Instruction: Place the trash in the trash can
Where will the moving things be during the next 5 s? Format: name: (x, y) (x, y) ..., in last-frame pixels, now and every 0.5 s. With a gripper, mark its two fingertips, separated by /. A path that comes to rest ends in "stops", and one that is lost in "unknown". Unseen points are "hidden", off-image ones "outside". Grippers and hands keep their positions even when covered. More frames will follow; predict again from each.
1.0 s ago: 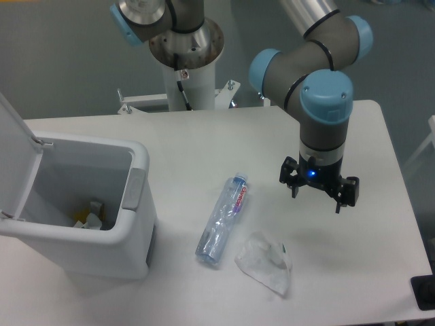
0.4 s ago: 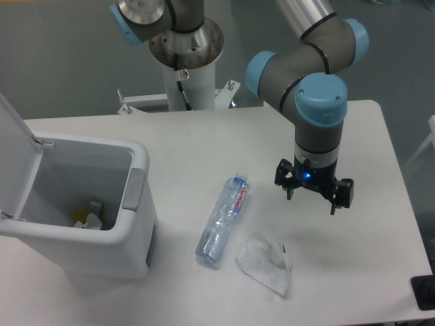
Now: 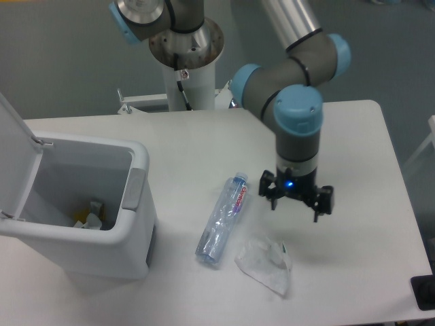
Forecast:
crumpled clear plastic bag: (264, 263) (264, 265) (263, 267) (258, 268) (253, 270) (182, 237) (111, 202) (93, 198) (104, 212) stops
black two-finger gripper: (273, 209)/(316, 221) (264, 225)/(294, 233) (261, 240)/(275, 244) (268, 246)/(274, 247) (271, 245)/(275, 247) (210, 211)/(214, 212) (139, 173)/(147, 176) (115, 165)/(141, 175) (158, 192)/(214, 210) (203, 240)/(251, 251) (198, 246)/(240, 257)

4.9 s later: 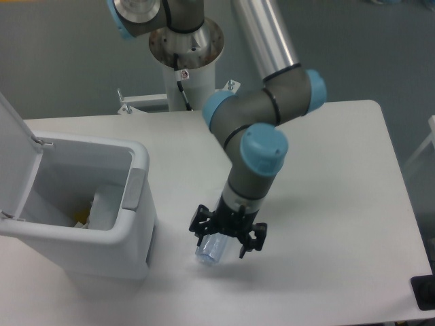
clear plastic bottle: (222, 221) (222, 221) (222, 221) (225, 222) (232, 224) (239, 227) (195, 197) (101, 179) (99, 195) (80, 214) (75, 218)
black two-finger gripper: (198, 247)/(241, 257) (194, 246)/(232, 257) (195, 247)/(225, 257) (204, 248)/(228, 255) (214, 245)/(241, 252) (224, 241)/(253, 249) (179, 201)/(213, 215) (68, 168)/(109, 191) (23, 162)/(76, 205) (87, 174)/(147, 215) (220, 198)/(278, 217)

